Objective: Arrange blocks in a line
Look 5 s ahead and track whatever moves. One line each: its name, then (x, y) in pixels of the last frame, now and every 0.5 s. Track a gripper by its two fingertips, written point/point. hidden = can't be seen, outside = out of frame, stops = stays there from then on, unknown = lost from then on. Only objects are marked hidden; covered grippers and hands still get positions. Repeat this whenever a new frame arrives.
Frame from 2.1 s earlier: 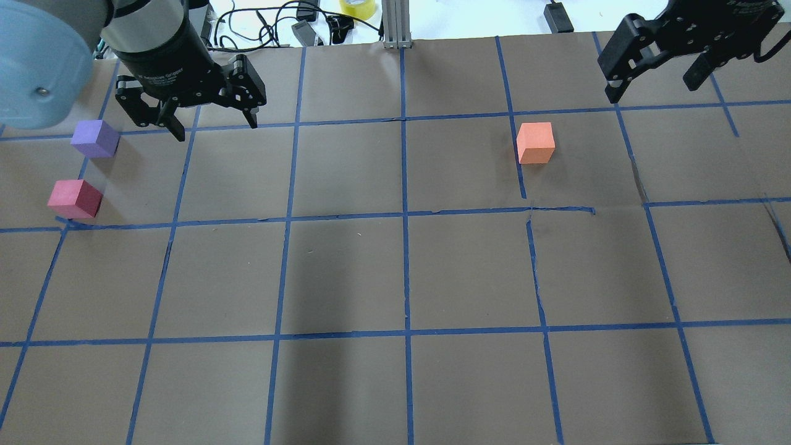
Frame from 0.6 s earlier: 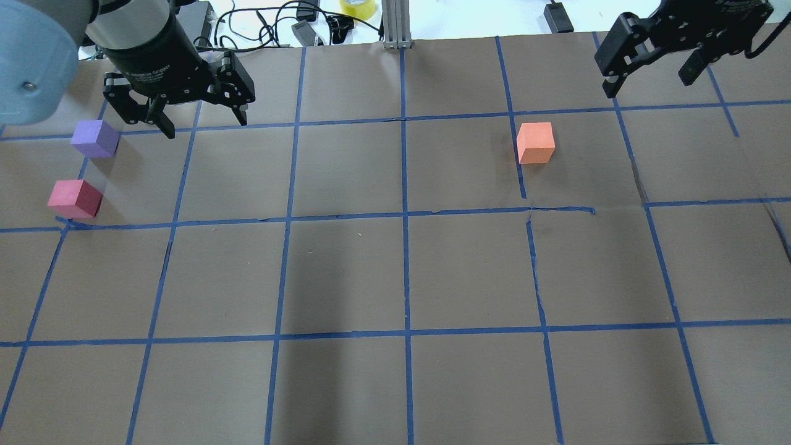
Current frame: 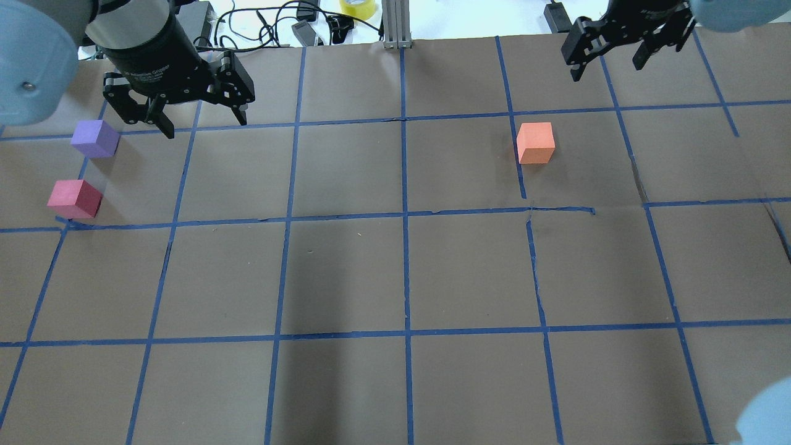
orange block: (535, 142) (535, 142) (535, 142) (535, 142) (523, 134) (489, 134) (441, 147) (393, 160) (389, 167) stops
robot's right gripper: (580, 75)/(637, 64) (543, 94)/(589, 91) (521, 117)/(563, 116) (516, 134)/(557, 132) (522, 135)/(547, 134) (460, 124)/(485, 123) (398, 148)/(423, 148) (382, 160)/(406, 159) (380, 164)/(405, 164) (374, 144)/(416, 144) (458, 94)/(508, 94)

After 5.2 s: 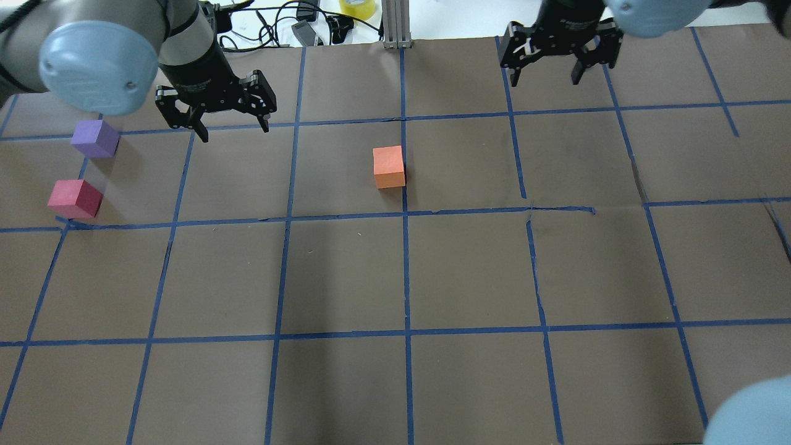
orange block: (389, 167) (389, 167) (389, 167) (389, 167) (389, 167) (389, 167) (335, 144) (255, 121) (169, 112) (99, 113) (70, 134)
robot's left gripper: (207, 138)/(263, 128) (282, 129)/(328, 124) (348, 137)/(391, 136) (368, 152)/(409, 151) (370, 164)/(410, 162) (376, 168)/(404, 165) (347, 149)/(371, 146) (246, 119)/(270, 115) (164, 108)/(189, 106) (93, 108)/(119, 107) (55, 132)/(80, 131)
robot's right gripper: (511, 82)/(567, 81) (567, 102)/(635, 100) (569, 135)/(638, 132) (568, 138)/(637, 134) (569, 136)/(638, 133) (573, 128)/(644, 125) (569, 119)/(640, 116) (567, 98)/(637, 95) stops

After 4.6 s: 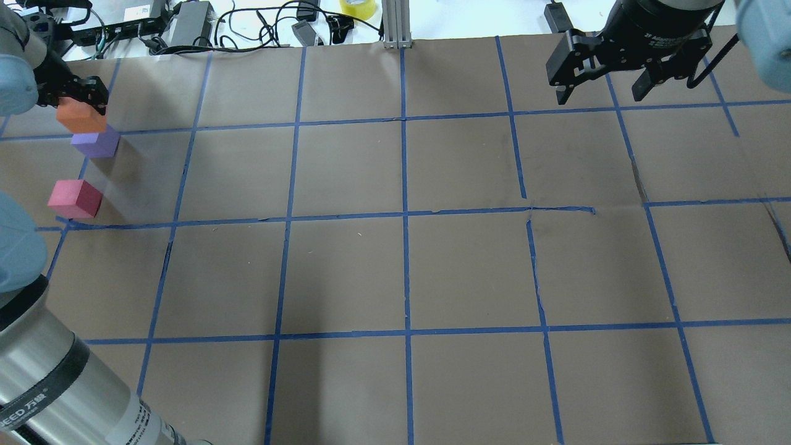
orange block: (82, 115) (66, 141) (70, 154) (79, 161) (83, 164) stops
robot's left gripper: (77, 112)/(103, 111) (58, 140)/(83, 138) (69, 157)/(92, 155) (77, 161)/(99, 161) (83, 165)/(104, 165) (80, 161)/(102, 161) (82, 162)/(103, 162) (68, 158)/(106, 158) (38, 145)/(81, 145) outside/(51, 147) (68, 128)/(128, 118)

